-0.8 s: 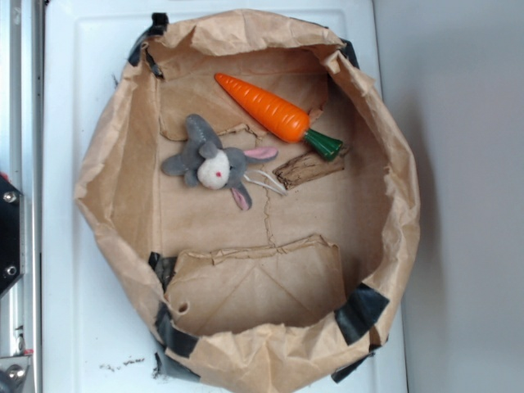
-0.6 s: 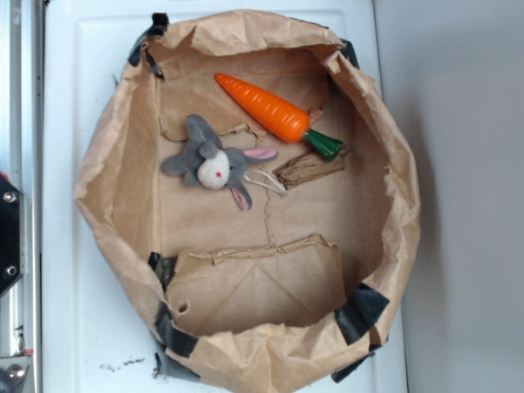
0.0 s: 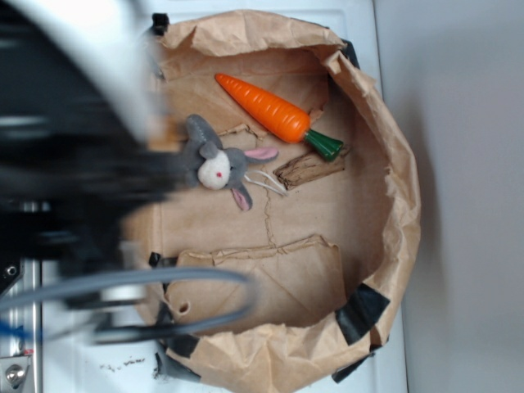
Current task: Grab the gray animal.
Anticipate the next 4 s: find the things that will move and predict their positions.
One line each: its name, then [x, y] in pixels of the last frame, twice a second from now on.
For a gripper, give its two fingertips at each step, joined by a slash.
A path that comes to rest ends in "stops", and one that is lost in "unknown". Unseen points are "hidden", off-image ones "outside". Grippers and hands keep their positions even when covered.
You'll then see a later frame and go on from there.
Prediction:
gray plush bunny: [214, 162] [214, 162] [214, 162] hidden hidden hidden hidden [185, 165] [147, 156]
black robot gripper: [86, 131]/[86, 213] [126, 128]/[126, 210] [168, 133]/[164, 211] [209, 139]/[202, 211] [232, 128]/[230, 194] [230, 128]/[226, 189] [221, 147]/[217, 178] [202, 148]/[196, 172] [165, 140]/[160, 163]

